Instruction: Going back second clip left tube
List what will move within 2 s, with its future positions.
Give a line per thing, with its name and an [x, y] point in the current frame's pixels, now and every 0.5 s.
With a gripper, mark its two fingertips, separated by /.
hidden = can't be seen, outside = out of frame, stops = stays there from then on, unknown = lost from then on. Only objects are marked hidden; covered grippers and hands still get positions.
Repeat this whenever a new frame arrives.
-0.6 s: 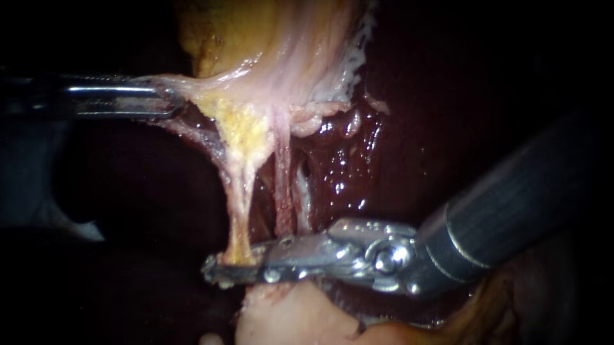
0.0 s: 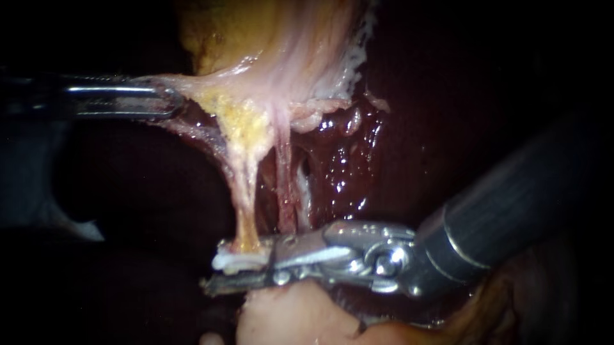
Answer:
white surgical clip: [241, 259] [247, 241] stops
left gripper: [184, 97]/[179, 108] [184, 97]/[179, 108] [184, 97]/[179, 108] [190, 100]/[185, 111] [198, 105]/[193, 116]
right gripper: [219, 247]/[202, 286] [234, 213]/[221, 264] [310, 184]/[302, 244] [369, 161]/[366, 223] [377, 156]/[374, 218]

